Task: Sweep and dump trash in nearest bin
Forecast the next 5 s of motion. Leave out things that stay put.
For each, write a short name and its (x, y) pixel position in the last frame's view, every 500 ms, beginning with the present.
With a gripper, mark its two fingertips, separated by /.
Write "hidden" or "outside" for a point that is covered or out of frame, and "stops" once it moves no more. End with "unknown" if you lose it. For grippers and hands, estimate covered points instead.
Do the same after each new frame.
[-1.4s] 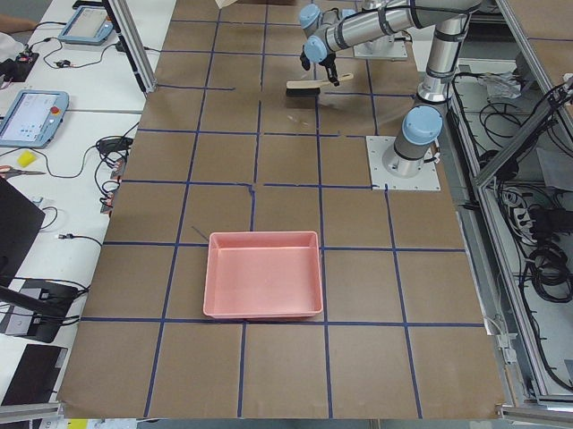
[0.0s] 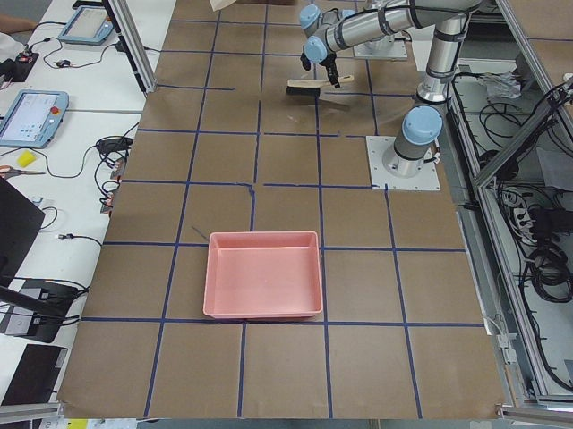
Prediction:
beige dustpan: (225, 0) (224, 0) (221, 3) (217, 10) (219, 39) (222, 73) (225, 81) (228, 83) stops
robot's left gripper: (338, 87)/(337, 79) (338, 86)/(336, 72) (320, 68)/(318, 52) (280, 66)/(277, 48) (268, 76)/(263, 57) (267, 76)/(262, 57) (266, 82)/(262, 63) (270, 83)/(267, 64) (271, 85)/(268, 66) (264, 89)/(262, 72) (263, 85)/(262, 68)
robot's right gripper: outside outside outside outside (246, 25)/(246, 21) (252, 64)/(252, 59) (256, 77)/(256, 72) (260, 77)/(260, 72) (260, 78)/(260, 73) (254, 69)/(254, 57) (255, 14)/(257, 2)

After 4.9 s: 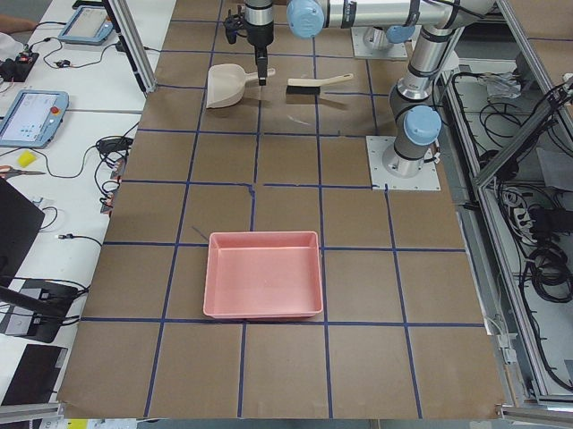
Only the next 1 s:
robot's right gripper: (251, 27)/(253, 15) outside outside

